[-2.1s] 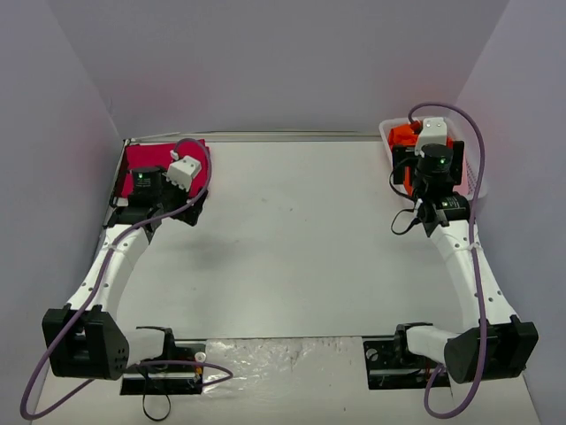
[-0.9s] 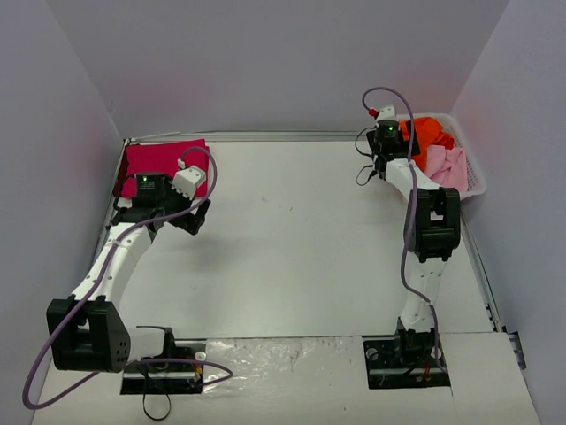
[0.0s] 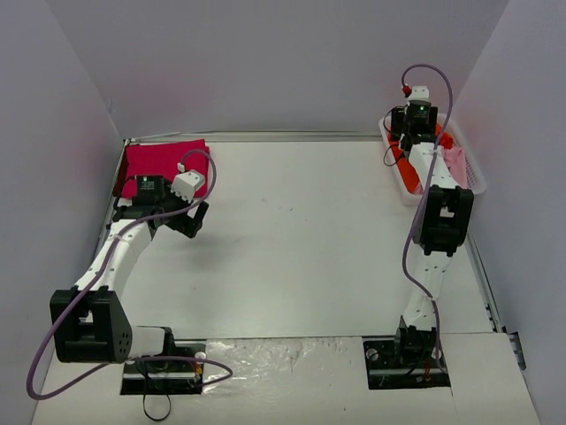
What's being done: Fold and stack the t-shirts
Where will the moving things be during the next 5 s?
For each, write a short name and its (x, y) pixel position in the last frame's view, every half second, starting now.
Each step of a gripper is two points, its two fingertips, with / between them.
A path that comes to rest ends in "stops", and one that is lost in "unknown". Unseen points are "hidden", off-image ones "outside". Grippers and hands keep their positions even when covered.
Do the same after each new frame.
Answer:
orange t-shirt: (421, 156) (416, 156) (415, 155) (414, 155) (399, 144) (365, 151) (345, 202) (337, 236) stops
robot's left gripper: (175, 212)/(200, 226) (176, 215)/(200, 229) (176, 216)/(201, 229) (178, 216)/(201, 229) (178, 215)/(201, 229) (177, 214)/(201, 227) (177, 213)/(201, 227) (178, 214)/(202, 228) (184, 217)/(206, 231) (192, 219)/(213, 234) (213, 211)/(231, 229)
robot's right gripper: (402, 132)/(423, 131) (400, 146)/(412, 146) (405, 152)/(405, 152) (412, 140)/(412, 140) (391, 119)/(391, 119) (369, 84)/(369, 84) (356, 167)/(356, 167) (338, 208)/(356, 193) (352, 227)/(361, 220) (355, 234)/(358, 233) (361, 226)/(361, 226)

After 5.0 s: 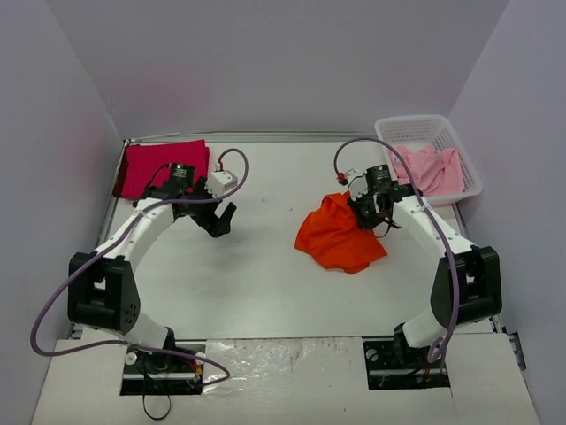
orange t-shirt: (340, 234) (341, 233) (341, 233) (342, 234) (329, 227) (288, 207) (290, 216) (286, 208) (283, 194) (291, 199) (297, 210)
robot's left gripper: (210, 213)/(229, 230) (265, 221)/(277, 230) (295, 244)/(304, 248) (299, 245)/(303, 247) (295, 249)/(295, 249) (201, 176)/(201, 176) (200, 204)/(200, 204) (190, 182)/(190, 182) (174, 167)/(174, 167) (156, 167)/(156, 167) (167, 174)/(167, 174)
robot's right gripper: (360, 227)/(360, 227) (361, 226)/(361, 226) (360, 228)/(360, 228) (360, 229)/(360, 229) (360, 229)/(360, 229) (371, 186)/(371, 186) (370, 192)/(370, 192) (375, 167)/(375, 167) (384, 153)/(384, 153) (408, 155)/(408, 155) (402, 152)/(402, 152)

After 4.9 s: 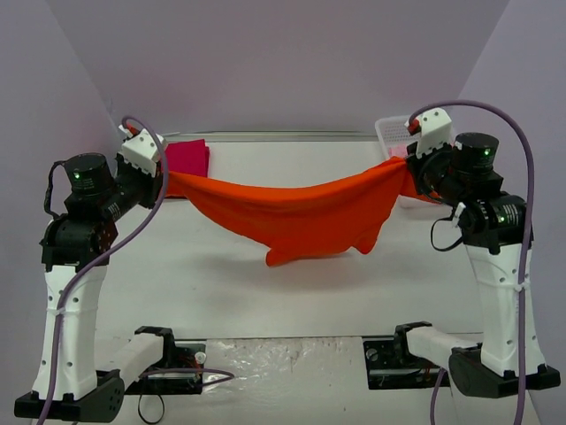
orange t-shirt: (299, 212) (293, 205) (281, 202) (273, 203) (272, 203) (272, 203) (275, 209) (282, 212) stops
robot's left gripper: (165, 174)/(165, 174) (181, 175)/(181, 175) (189, 183)/(189, 183) (190, 189)/(190, 189) (188, 200)/(188, 200) (189, 202)/(189, 202) (193, 207)/(193, 207) (192, 233)/(192, 233) (189, 232)/(195, 236) (167, 210)/(189, 229) (190, 255)/(200, 279)
robot's right gripper: (408, 165)/(408, 165) (373, 134)/(373, 134) (336, 154)/(356, 143) (345, 184)/(361, 175) (329, 218)/(329, 218) (327, 244)/(327, 244) (335, 249)/(335, 249) (362, 241)/(362, 241) stops

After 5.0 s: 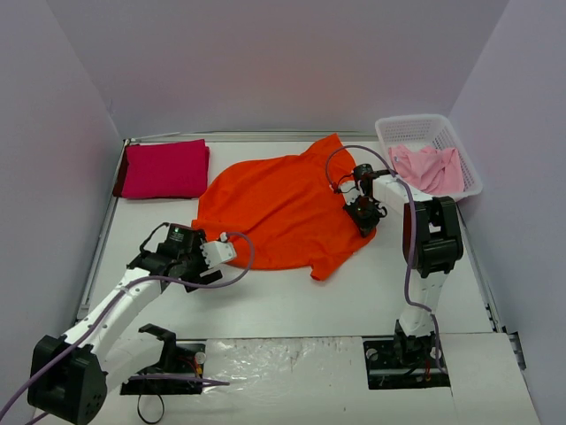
robot's left gripper: (189, 253)/(200, 278) (189, 256)/(199, 280) (192, 260)/(194, 263) (190, 261)/(190, 261) (186, 258)/(188, 263) (185, 255)/(192, 273) (192, 271)/(196, 284) (194, 268)/(196, 274) (194, 271)/(194, 271) (196, 262)/(196, 262) (198, 264)/(198, 264)
robot's right gripper: (362, 237)/(362, 237) (362, 237)/(362, 237) (363, 237)/(363, 237) (363, 237)/(363, 237) (363, 237)/(363, 237) (363, 237)/(363, 237) (363, 237)/(363, 237) (363, 237)/(363, 237) (363, 237)/(363, 237) (362, 227)/(371, 221) (368, 242)/(377, 237)

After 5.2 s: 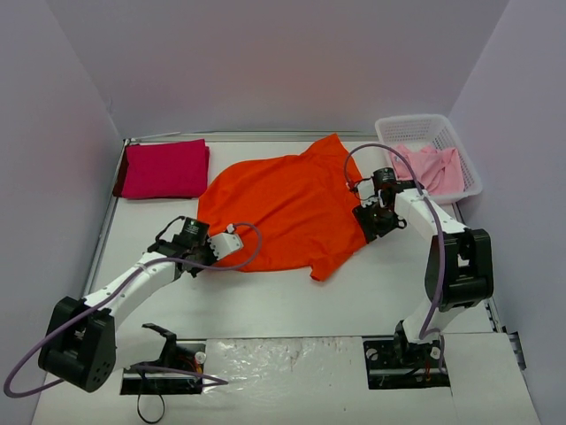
orange t-shirt: (283, 212) (283, 212) (283, 212) (283, 211) (279, 208) (273, 204) stops
robot's right gripper: (368, 242)/(377, 238) (362, 249)/(368, 243) (356, 256)/(361, 250) (360, 246)/(360, 246) (338, 193)/(338, 193) (299, 212)/(303, 204) (324, 191)/(332, 181) (334, 219)/(340, 214) (330, 224)/(335, 220) (328, 218)/(332, 215) (329, 219)/(329, 219)

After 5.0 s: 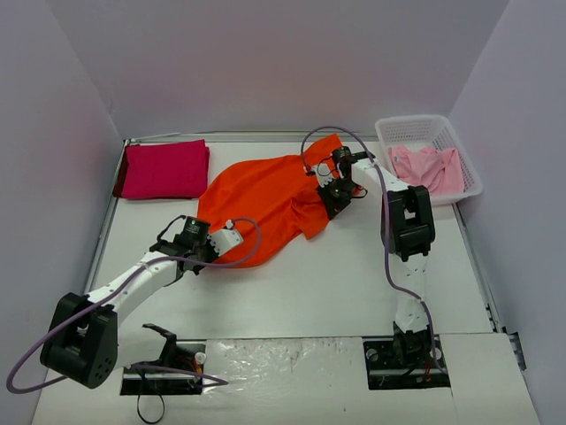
orange t-shirt: (270, 203) (272, 198) (288, 177) (292, 191) (298, 225) (298, 216) (281, 143) (302, 211) (308, 231) stops
robot's left gripper: (200, 259)/(200, 259) (194, 243)/(194, 243) (188, 162)/(188, 162) (176, 191)/(176, 191) (177, 166)/(177, 166) (200, 159)/(200, 159) (169, 143)/(169, 143) (193, 239)/(196, 246) (212, 230)/(217, 242) (218, 204)/(224, 209) (220, 188)/(223, 190)
robot's right gripper: (329, 219)/(329, 219) (340, 200)/(340, 200) (384, 141)/(384, 141) (425, 162)/(425, 162) (415, 134)/(415, 134) (386, 107)/(386, 107) (428, 105)/(428, 105) (409, 211)/(418, 207) (392, 198)/(406, 190) (368, 189)/(368, 189) (360, 182)/(360, 182)

